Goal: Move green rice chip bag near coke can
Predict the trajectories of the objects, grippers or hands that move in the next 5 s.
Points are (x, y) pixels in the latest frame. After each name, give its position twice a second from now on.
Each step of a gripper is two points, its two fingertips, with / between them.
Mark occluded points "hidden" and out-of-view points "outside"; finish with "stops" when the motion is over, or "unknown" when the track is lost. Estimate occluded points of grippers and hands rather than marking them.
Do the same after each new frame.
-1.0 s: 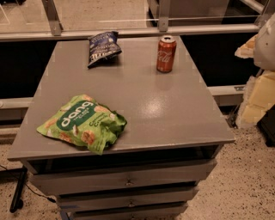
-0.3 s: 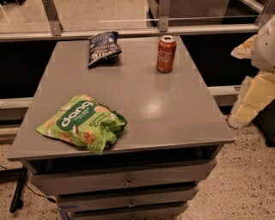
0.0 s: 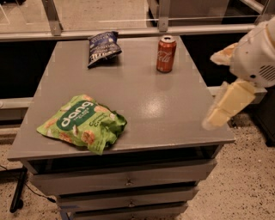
green rice chip bag: (84, 123) (84, 123) (84, 123) (84, 123) (84, 123) (84, 122) (85, 119) (86, 115) (105, 110) (134, 105) (143, 102)
robot gripper: (206, 126)/(212, 58) (167, 133)/(178, 69) (144, 139)/(158, 76) (125, 142)/(144, 83) (106, 146)/(131, 90) (93, 146)/(120, 96) (94, 140)/(114, 102) (95, 134)/(108, 108) (114, 125)/(124, 105) (144, 118)/(153, 100) (153, 115)/(162, 98)

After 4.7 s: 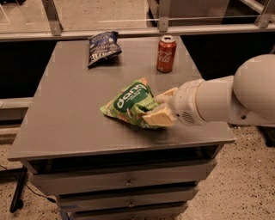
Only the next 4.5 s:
green rice chip bag: (134, 105) (147, 101) (162, 94) (173, 88) (174, 86) (177, 82) (181, 77) (183, 73) stops
red coke can: (166, 54) (166, 54) (166, 54) (166, 54) (166, 54) (166, 53) (165, 51) (163, 49) stops
robot gripper: (144, 118)/(153, 100) (157, 113)/(167, 96) (172, 105)/(182, 91) (183, 100)/(193, 87) (185, 98)/(195, 86) (187, 94)/(197, 82) (189, 86)/(199, 74) (189, 79)/(200, 67) (183, 86)/(204, 62) (179, 94)/(208, 60)

